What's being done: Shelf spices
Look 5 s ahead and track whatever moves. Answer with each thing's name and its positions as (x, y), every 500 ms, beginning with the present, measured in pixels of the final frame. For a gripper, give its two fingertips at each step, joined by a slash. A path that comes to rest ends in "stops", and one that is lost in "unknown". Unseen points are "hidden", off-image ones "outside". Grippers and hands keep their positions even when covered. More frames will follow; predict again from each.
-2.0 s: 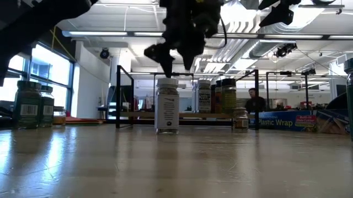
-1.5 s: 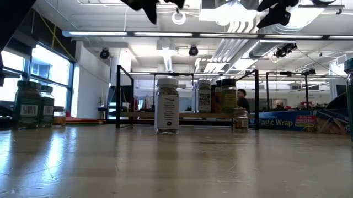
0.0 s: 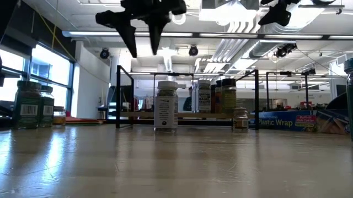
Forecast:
white-capped bagel seasoning jar: (166, 107) (166, 107) (164, 107) (188, 80) (207, 67) (215, 86) (208, 90) (205, 92) stops
robot's left gripper: (137, 59)/(155, 56) (154, 86)/(183, 81) (153, 95)/(175, 93) (183, 69)/(197, 63) (203, 56)/(210, 51) (212, 74)/(216, 72) (205, 78)/(208, 77) (203, 79)/(205, 79) (201, 79)/(204, 80) (204, 78)/(207, 78) (207, 78)/(210, 78)

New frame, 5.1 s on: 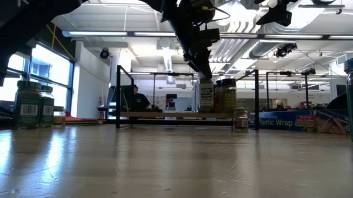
robot's left gripper: (207, 78)/(210, 78) (208, 79)/(211, 79) (209, 78)/(213, 79) (205, 62)/(212, 62) (190, 91)/(202, 91) (195, 98)/(207, 96) (199, 97)/(205, 96) (200, 97)/(204, 96) (197, 73)/(200, 72) (209, 64)/(212, 62) (210, 77)/(212, 78)

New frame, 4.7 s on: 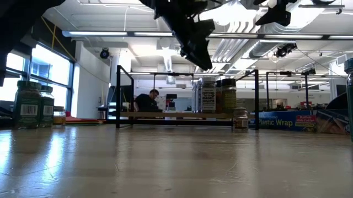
green spice jar: (352, 100) (352, 100) (352, 100) (352, 100) (352, 100) (352, 100) (352, 100) (352, 100) (352, 100) (351, 100) (330, 101)
robot's left gripper: (208, 70)/(211, 69) (210, 79)/(212, 80) (208, 80)/(211, 80) (205, 81)/(208, 82) (207, 77)/(211, 79) (208, 61)/(213, 59) (182, 31)/(189, 24) (146, 24)/(149, 19) (125, 33)/(126, 25) (121, 32)/(121, 23) (120, 31)/(121, 22)
robot's right gripper: (253, 5)/(255, 24) (253, 5)/(255, 24) (253, 5)/(255, 24) (253, 5)/(255, 24) (253, 5)/(255, 24) (253, 4)/(255, 24) (260, 10)/(259, 30) (307, 6)/(308, 32) outside outside outside

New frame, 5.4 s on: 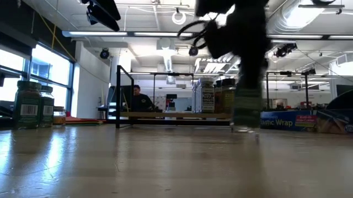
green spice jar: (247, 105) (185, 111) (173, 109) (168, 108) (172, 98) (179, 82) (186, 66) (180, 91) (179, 98) stops
robot's left gripper: (120, 30)/(120, 21) (119, 30)/(120, 21) (121, 33)/(122, 23) (171, 61)/(171, 53) (171, 90)/(171, 91) (172, 96)/(173, 94) (185, 58)/(188, 57) (179, 89)/(181, 89) (181, 89)/(183, 90) (184, 87)/(188, 87) (184, 85)/(184, 86)
robot's right gripper: (253, 88)/(255, 95) (187, 102)/(191, 104) (189, 59)/(191, 64) (244, 2)/(252, 11) (274, 11)/(281, 20) (275, 12)/(280, 20) (274, 11)/(281, 20) (278, 9)/(288, 20) stops

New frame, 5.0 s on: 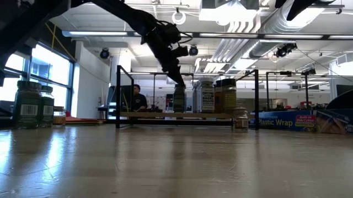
robot's left gripper: (184, 85)/(184, 86) (182, 89)/(183, 89) (180, 89)/(183, 89) (181, 88)/(184, 88) (182, 81)/(186, 80) (162, 76)/(166, 76) (153, 41)/(159, 37) (144, 26)/(149, 20) (143, 23)/(148, 17) (142, 23)/(147, 17) (128, 11)/(132, 5)
robot's right gripper: (278, 9)/(288, 21) (275, 7)/(286, 20) (274, 8)/(285, 20) (274, 8)/(285, 20) (273, 8)/(284, 20) outside outside outside outside outside outside

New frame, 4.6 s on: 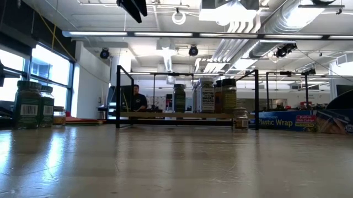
small orange spice jar: hidden hidden (175, 59) (158, 90) (146, 101) (143, 102) (142, 102) (141, 102) stops
robot's left gripper: (141, 23)/(146, 17) (125, 6)/(128, 0) outside outside outside outside (135, 7)/outside (156, 54)/(162, 49) (141, 93)/(147, 92) (142, 97)/(145, 98) (140, 98)/(142, 98)
robot's right gripper: outside (349, 26)/(325, 43) (189, 53)/(192, 60) (153, 91)/(160, 94) (142, 96)/(151, 99) (146, 67)/(154, 69) (197, 5)/(201, 12) (251, 4)/(256, 9) (264, 6)/(270, 16) (250, 7)/(259, 16) (249, 7)/(258, 17)

